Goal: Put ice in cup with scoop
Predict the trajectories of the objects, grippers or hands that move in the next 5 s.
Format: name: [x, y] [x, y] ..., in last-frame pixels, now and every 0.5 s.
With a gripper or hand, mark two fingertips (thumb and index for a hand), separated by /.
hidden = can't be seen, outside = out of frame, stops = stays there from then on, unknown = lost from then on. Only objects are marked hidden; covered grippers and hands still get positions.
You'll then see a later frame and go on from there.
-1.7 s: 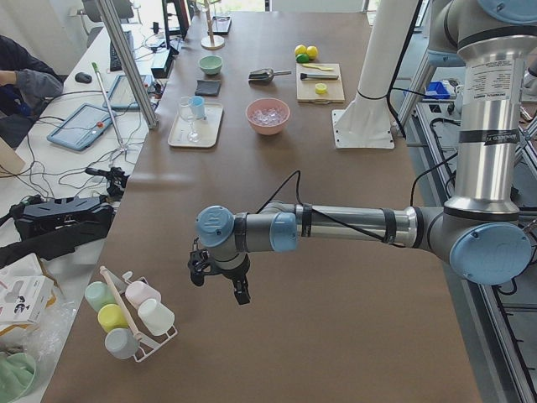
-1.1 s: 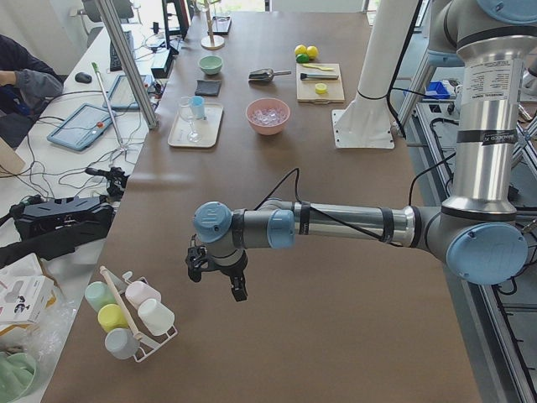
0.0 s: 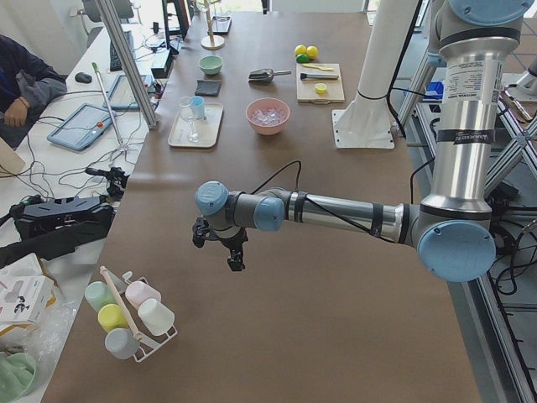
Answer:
metal ice scoop: [265, 75] [265, 75] [265, 75] [265, 75] [265, 75] [264, 74] [263, 73] [256, 64] [249, 55] [247, 53] [247, 59]
human hand: [8, 118]/[8, 125] [14, 122]/[16, 129] [19, 124]/[23, 133] [20, 124]/[23, 133] [20, 124]/[23, 133] [20, 124]/[23, 133] [20, 124]/[23, 133] [20, 124]/[23, 133] [20, 124]/[23, 133] [20, 124]/[23, 133] [17, 102]/[20, 110]
robot's left gripper: [242, 267]/[245, 242] [235, 241]/[242, 217] [236, 224]/[245, 202] [235, 195]/[250, 177] [246, 169]/[265, 158] [256, 155]/[275, 148] [256, 150]/[275, 147] [260, 144]/[279, 143] [258, 140]/[276, 140] [254, 136]/[273, 136] [255, 135]/[273, 134]
robot's right gripper: [266, 15]/[265, 8] [267, 31]/[267, 25] [271, 54]/[273, 47] [277, 68]/[279, 61] [285, 79]/[286, 70] [287, 81]/[287, 74] [285, 77]/[285, 75] [278, 68]/[278, 66] [272, 59]/[272, 57] [270, 56]/[269, 54] [266, 55]/[265, 54]

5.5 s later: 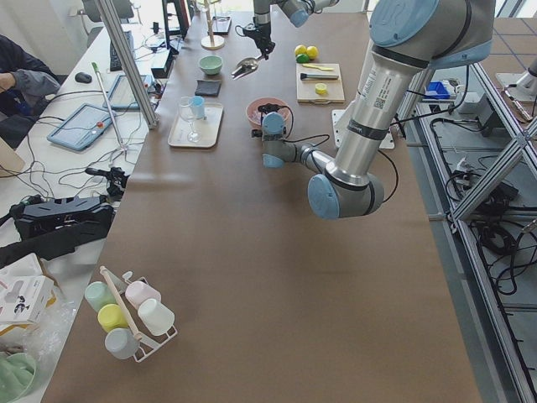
metal ice scoop: [247, 66] [251, 66] [256, 66] [261, 68] [265, 72] [266, 78] [267, 83] [267, 89] [267, 93] [266, 98] [264, 102]
robot's right gripper: [267, 60]/[265, 59] [271, 64]/[267, 63] [273, 52]/[269, 52] [269, 45]/[265, 45] [270, 48]/[266, 48] [270, 54]/[266, 55] [270, 56]/[266, 56] [273, 62]/[269, 62] [273, 68]/[269, 68] [271, 74]/[267, 74] [271, 80]/[267, 80]

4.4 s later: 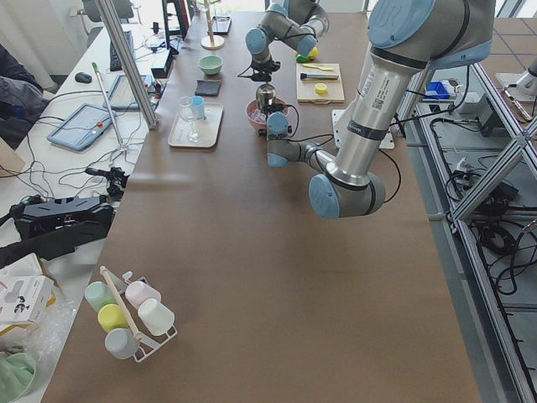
metal ice scoop: [266, 97] [264, 101] [263, 103] [263, 103] [263, 102] [263, 101] [263, 99] [261, 95] [253, 86] [245, 77] [236, 68]
robot's left gripper: [264, 134]/[282, 132] [264, 134]/[282, 132] [264, 134]/[282, 132] [264, 134]/[282, 132] [264, 134]/[282, 133] [264, 134]/[282, 133] [264, 134]/[282, 133] [264, 134]/[282, 133] [264, 135]/[282, 133] [256, 138]/[275, 136] [237, 151]/[257, 146]
robot's right gripper: [272, 73]/[268, 73] [271, 79]/[267, 79] [271, 84]/[267, 83] [271, 85]/[267, 84] [271, 85]/[267, 84] [273, 83]/[269, 83] [274, 84]/[270, 83] [275, 84]/[271, 83] [274, 84]/[270, 82] [263, 74]/[260, 72] [254, 69]/[251, 67]

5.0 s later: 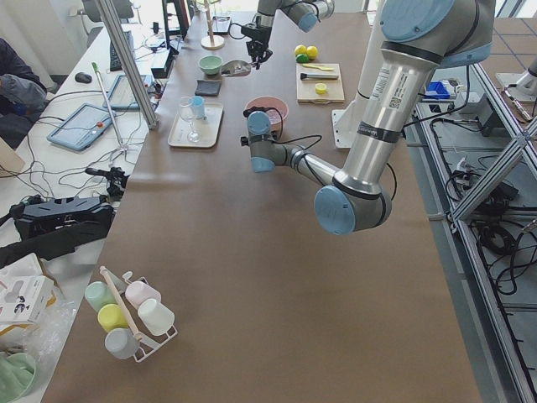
metal ice scoop: [237, 68] [228, 71] [220, 74] [213, 76] [209, 79] [208, 80] [209, 80] [208, 77] [207, 72] [207, 67] [218, 58]
robot's left gripper: [239, 150]/[259, 145] [222, 173]/[242, 164] [215, 222]/[231, 205] [234, 263]/[243, 238] [246, 294]/[253, 264] [249, 298]/[254, 267] [247, 299]/[252, 268] [247, 303]/[252, 272] stops
robot's right gripper: [255, 69]/[252, 67] [249, 66]/[246, 64] [244, 65]/[242, 64] [240, 67]/[237, 65] [232, 67]/[230, 65] [231, 66]/[229, 64] [233, 62]/[232, 61] [235, 62]/[233, 60] [235, 61]/[233, 59] [233, 49]/[231, 47] [247, 45]/[246, 43]

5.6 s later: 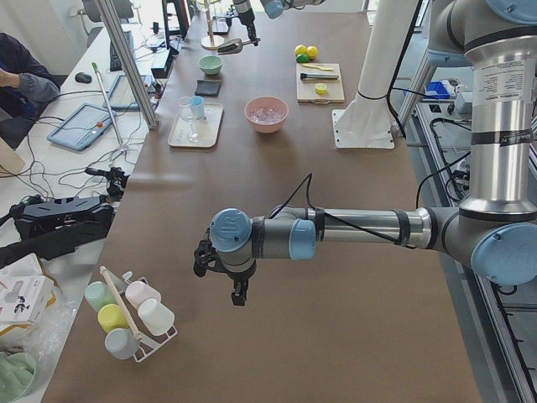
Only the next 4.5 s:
metal ice scoop: [233, 46] [242, 54] [251, 62] [260, 69] [262, 71] stops
robot's left gripper: [242, 296]/[247, 265] [238, 290]/[244, 259] [234, 287]/[241, 257] [233, 290]/[240, 260] stops
robot's right gripper: [260, 49]/[260, 47] [271, 64]/[272, 62] [278, 69]/[279, 67] [281, 71]/[282, 69] [284, 74]/[284, 72] [284, 76]/[285, 71] [279, 73]/[281, 65] [263, 45]/[263, 37] [262, 11]/[260, 4] [265, 4]/outside

